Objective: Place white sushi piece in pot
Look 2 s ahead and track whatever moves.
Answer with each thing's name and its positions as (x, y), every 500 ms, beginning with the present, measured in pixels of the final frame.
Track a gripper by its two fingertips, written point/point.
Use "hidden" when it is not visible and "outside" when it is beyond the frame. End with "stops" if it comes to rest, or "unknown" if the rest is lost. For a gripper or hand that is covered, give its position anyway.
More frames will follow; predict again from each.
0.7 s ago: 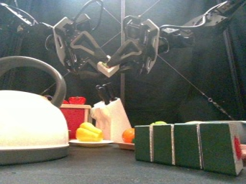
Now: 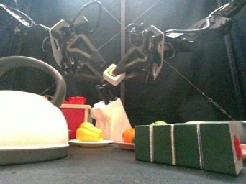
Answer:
white sushi piece: (114, 75) (145, 90) (169, 107) hidden hidden
robot's right gripper: (124, 67)/(125, 77) (151, 85)/(156, 93) (172, 103)/(179, 107) (174, 108)/(185, 112) (173, 110)/(186, 115)

